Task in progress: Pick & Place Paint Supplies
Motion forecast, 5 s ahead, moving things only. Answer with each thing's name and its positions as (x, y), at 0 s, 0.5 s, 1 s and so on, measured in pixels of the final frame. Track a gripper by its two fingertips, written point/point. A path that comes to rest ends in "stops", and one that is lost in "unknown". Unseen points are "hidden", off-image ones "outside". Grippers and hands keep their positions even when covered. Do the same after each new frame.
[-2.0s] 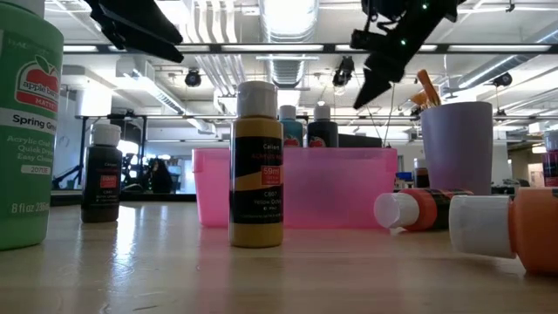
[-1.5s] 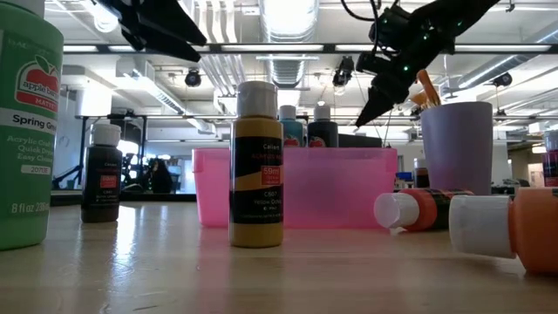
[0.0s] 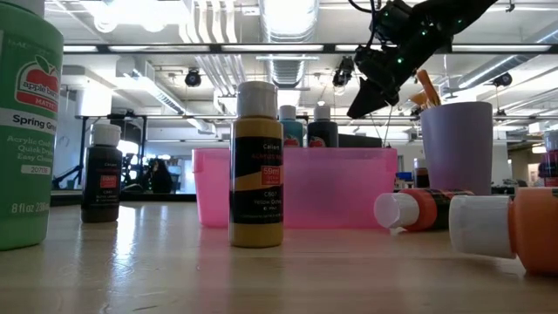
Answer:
large green paint bottle: (19, 120) (19, 120) (19, 120) (19, 120) (19, 120) (19, 120) (19, 120) (19, 120) (19, 120) (21, 120) (55, 114)
robot's left gripper: (27, 76)/outside (22, 86)/outside (37, 86)/outside (52, 48)/outside (74, 34)/outside (78, 37)/outside (73, 36)/outside (71, 47)/outside (76, 44)/outside (67, 30)/outside (80, 32)/(46, 7)

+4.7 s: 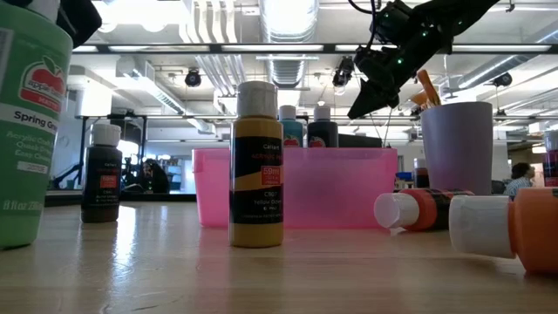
large green paint bottle: (22, 120) (77, 110) (147, 96) (218, 82) (248, 104) (256, 145) (258, 164) hidden hidden hidden hidden
robot's left gripper: (65, 28)/outside (119, 30)/(98, 11) outside (229, 39)/(230, 32) (252, 59)/(254, 52) (259, 102)/(262, 98) (266, 123)/(270, 120) (263, 115)/(267, 112) (244, 77)/(247, 70) (210, 61)/(211, 54) (200, 66)/(202, 61)
robot's right gripper: (348, 117)/(349, 118) (348, 117)/(349, 118) (348, 117)/(350, 119) (350, 121)/(353, 123) (350, 129)/(354, 130) (351, 131)/(356, 132) (352, 131)/(355, 132) (353, 131)/(354, 132) (352, 131)/(355, 132) (362, 138)/(368, 137) (377, 153)/(386, 152)

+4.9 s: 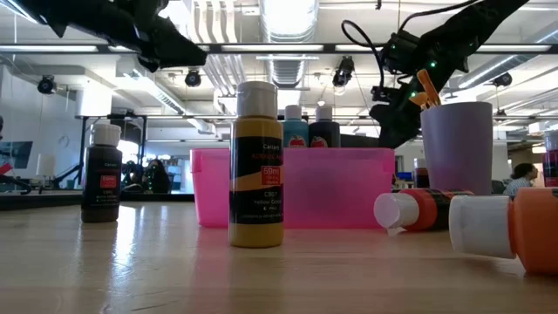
robot's left gripper: (204, 63)/(206, 58) (183, 55)/(181, 41) (116, 45)/(118, 33) (52, 78)/(55, 70) (23, 120)/(24, 117) outside outside outside outside outside outside
robot's right gripper: (377, 153)/(385, 152) (366, 143)/(374, 143) (360, 136)/(367, 136) (362, 139)/(367, 138) (361, 136)/(365, 136) (358, 133)/(361, 132) (354, 134)/(358, 134) (349, 139)/(355, 139) stops

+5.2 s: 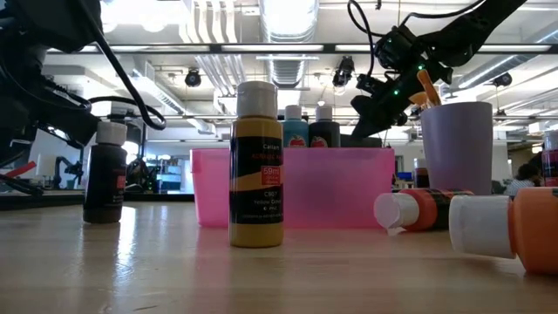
thin black paintbrush: hidden hidden (59, 108) (133, 62) (200, 44) (231, 42) (267, 55) (289, 64) (294, 61) stops
robot's left gripper: outside outside (91, 87)/(91, 87) (154, 14)/(154, 14) outside outside (268, 11)/(268, 11) (287, 12)/(287, 12) (290, 3)/(290, 2) stops
robot's right gripper: (350, 139)/(354, 139) (350, 139)/(354, 139) (348, 139)/(354, 139) (321, 94)/(321, 99) (305, 42)/(304, 46) (303, 11)/(300, 16) (300, 5)/(296, 16) (301, 9)/(296, 22) (300, 10)/(295, 20) (293, 18)/(290, 29) (282, 20)/(279, 31)

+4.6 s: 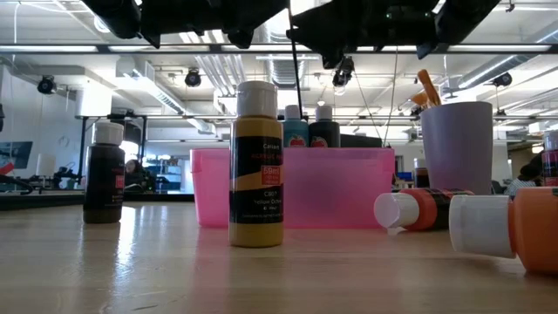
thin black paintbrush: (295, 58) (294, 63) (293, 64) (316, 55) (354, 45) (418, 35) (438, 58) (444, 86) (450, 102) (452, 116) (455, 131)
robot's left gripper: (290, 3)/(289, 3) (290, 6)/(289, 6) (289, 9)/(289, 9) (288, 19)/(287, 13) (284, 23)/(283, 6) (284, 28)/(283, 12) (284, 30)/(283, 14) stops
robot's right gripper: (291, 20)/(287, 32) (280, 22)/(277, 31) (281, 21)/(281, 22) (291, 28)/(291, 28) outside outside (417, 19)/(417, 19) (422, 51)/(422, 51) (428, 71)/(428, 71) (431, 88)/(431, 88) (432, 99)/(432, 100)

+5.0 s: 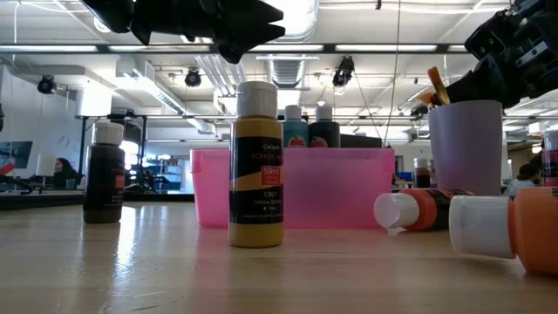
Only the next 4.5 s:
robot's right gripper: (432, 99)/(432, 100) (429, 75)/(421, 86) outside/(414, 15) (416, 9)/(420, 14) (435, 63)/(439, 63) (428, 105)/(433, 104) (408, 127)/(418, 128) (408, 146)/(419, 145) (412, 159)/(422, 157) (413, 168)/(422, 168)

